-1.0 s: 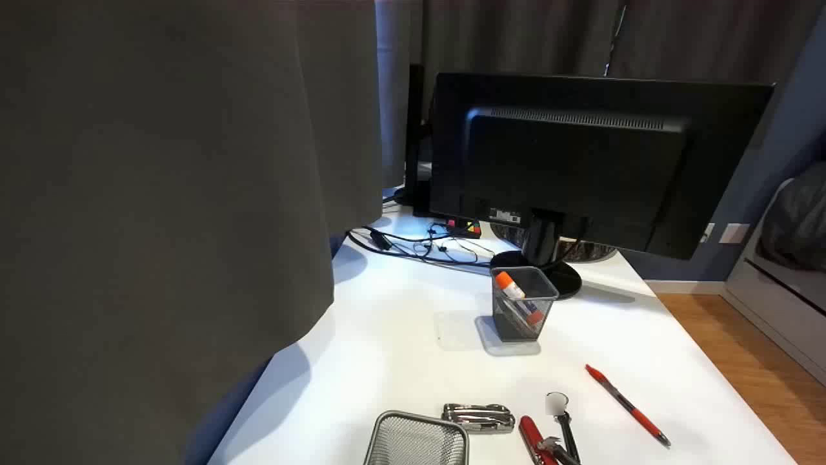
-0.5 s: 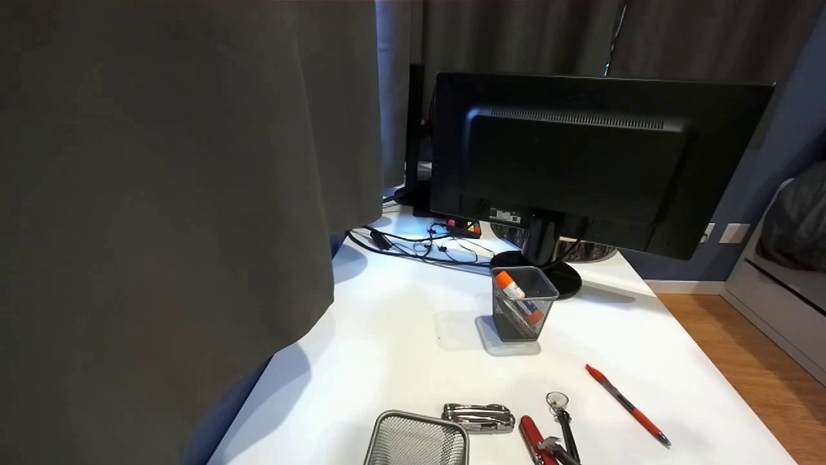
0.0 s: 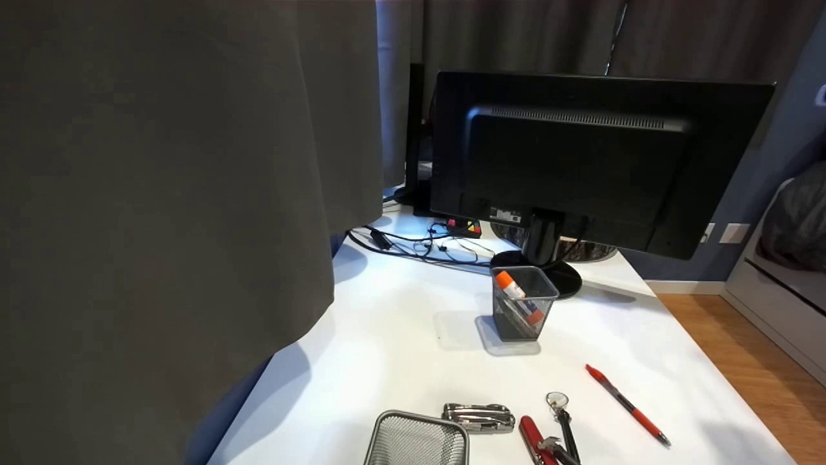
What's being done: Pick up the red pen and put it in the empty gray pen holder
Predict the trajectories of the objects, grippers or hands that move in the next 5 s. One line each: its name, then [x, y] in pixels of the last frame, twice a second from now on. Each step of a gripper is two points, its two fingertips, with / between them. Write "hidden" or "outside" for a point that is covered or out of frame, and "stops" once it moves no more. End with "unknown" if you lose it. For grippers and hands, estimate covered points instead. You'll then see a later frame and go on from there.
red pen: [627, 406] [627, 406] [627, 406] [627, 406] [627, 406] [625, 377] [622, 337] [580, 305] [512, 277] [444, 282] [413, 319]
gripper: outside [749, 353]/[733, 387] [713, 347]/[687, 374] [676, 364]/[636, 382] [643, 388]/[612, 400] [624, 396]/[616, 400] [609, 353]/[604, 356] [630, 295]/[627, 299] [531, 272]/[528, 276] [427, 282]/[424, 287] [411, 307]/[408, 312]

